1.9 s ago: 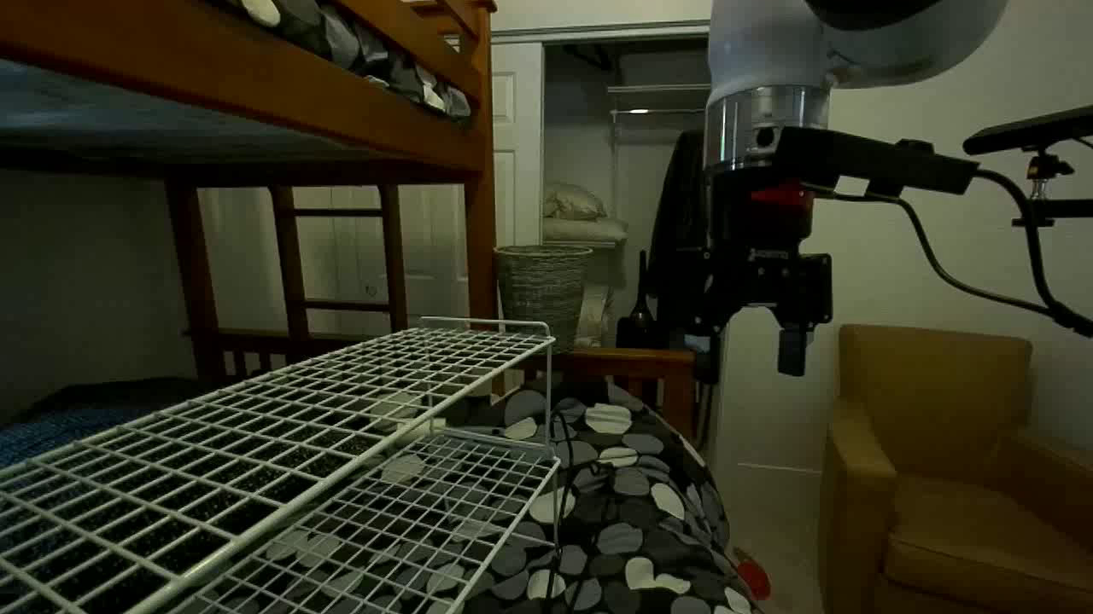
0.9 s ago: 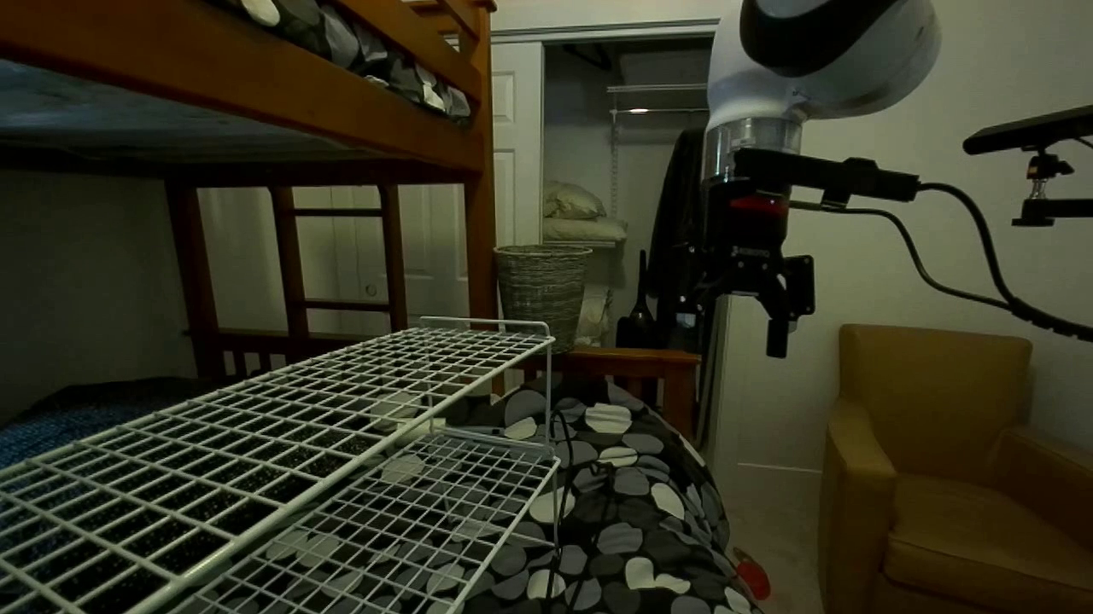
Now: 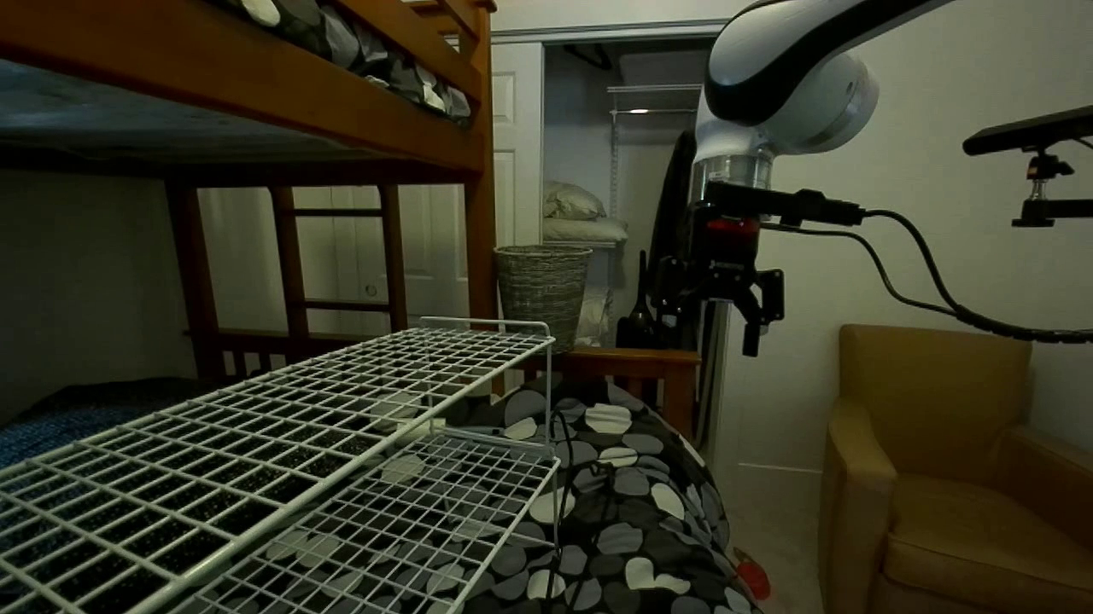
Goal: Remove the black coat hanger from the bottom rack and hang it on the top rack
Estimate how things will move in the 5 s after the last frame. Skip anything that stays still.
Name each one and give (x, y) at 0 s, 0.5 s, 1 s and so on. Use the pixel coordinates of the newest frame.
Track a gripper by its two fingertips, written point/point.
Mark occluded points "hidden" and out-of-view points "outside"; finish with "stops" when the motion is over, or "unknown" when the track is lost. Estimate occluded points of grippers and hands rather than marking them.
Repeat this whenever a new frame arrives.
gripper: (748, 356)/(679, 350) (748, 356)/(679, 350) (748, 356)/(679, 350) (732, 393)/(670, 392) (677, 440)/(621, 436) (671, 439)/(616, 434) (660, 450)/(605, 447) (648, 451)/(595, 448) (636, 454)/(585, 454) (623, 461)/(578, 464) (606, 471)/(590, 472)

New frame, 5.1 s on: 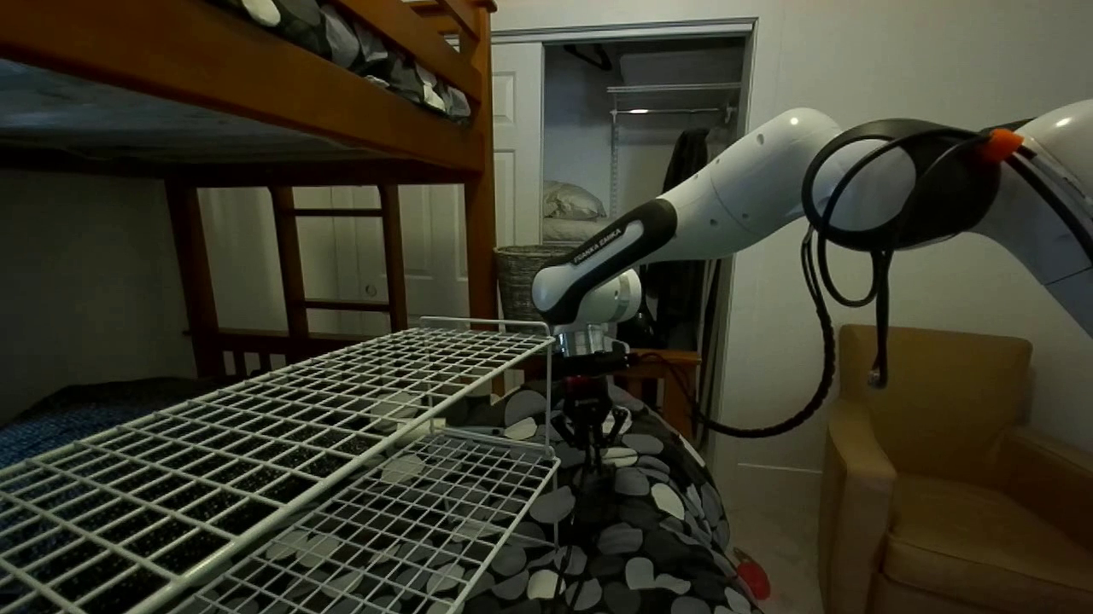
black coat hanger: (584, 510) (584, 508) (611, 494) (638, 478) (654, 452) (658, 451) (652, 456) (636, 451) (628, 448) stops
gripper: (602, 471)/(594, 472) (598, 458)/(594, 458) (628, 416)/(624, 417) (637, 407)/(632, 409) (650, 380)/(645, 382) (662, 367)/(657, 370) (660, 367)/(655, 369) (653, 369)/(649, 371) (642, 364)/(639, 366) (640, 363)/(637, 365) (633, 360)/(631, 362)

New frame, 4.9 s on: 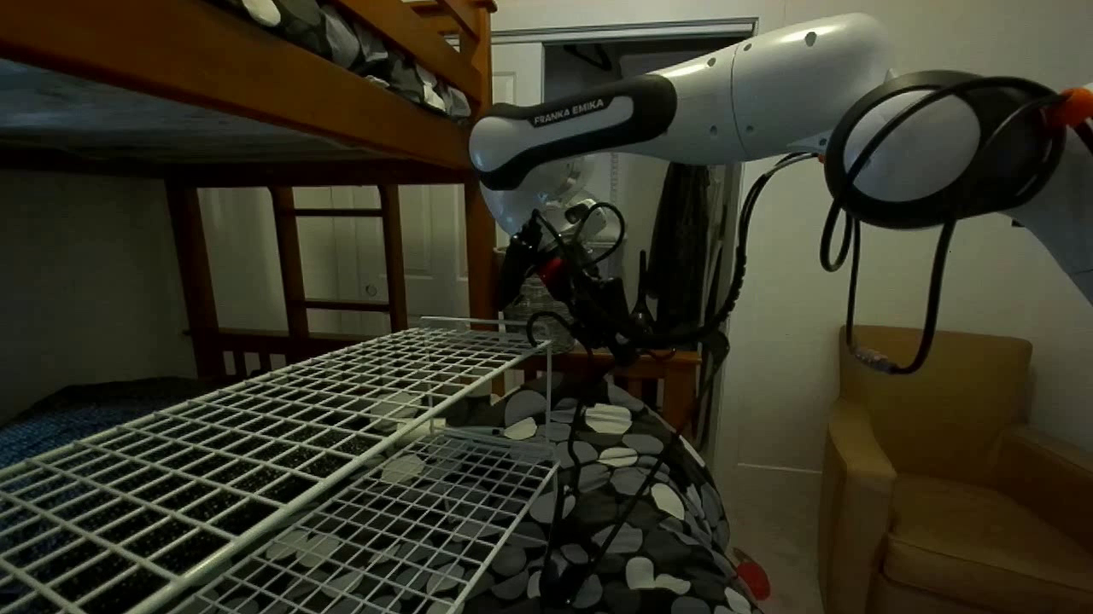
black coat hanger: (622, 447) (621, 446) (620, 446) (619, 445) (616, 445) (615, 445) (611, 441) (610, 447) (608, 448) (600, 456) (588, 470)
gripper: (635, 360)/(632, 363) (628, 358)/(626, 360) (629, 363)/(628, 365) (627, 361)/(626, 363) (625, 361)/(624, 363) (625, 360)/(623, 362) (623, 355)/(621, 357) (622, 363)/(621, 365) (622, 363)/(620, 366) (618, 367)/(616, 369) (620, 366)/(612, 376)

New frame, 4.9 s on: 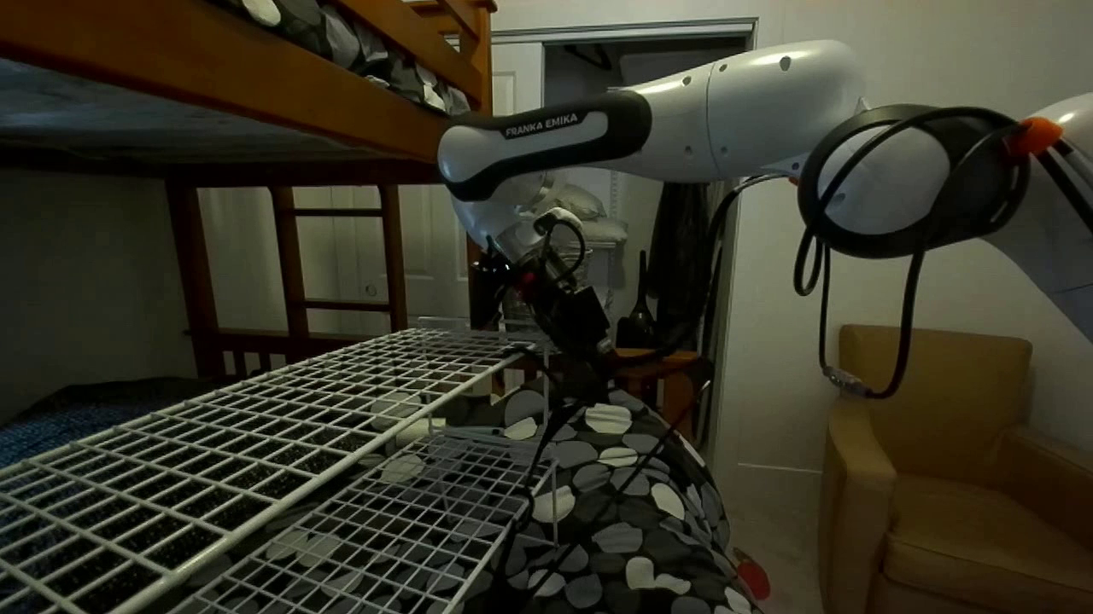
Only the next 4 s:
black coat hanger: (589, 469) (577, 475) (565, 480) stops
gripper: (619, 369)/(613, 377) (625, 324)/(604, 349) (621, 271)/(582, 294) (604, 248)/(554, 258) (634, 247)/(574, 257) (644, 246)/(583, 254) (643, 239)/(591, 246) (644, 238)/(611, 243) (642, 237)/(614, 244)

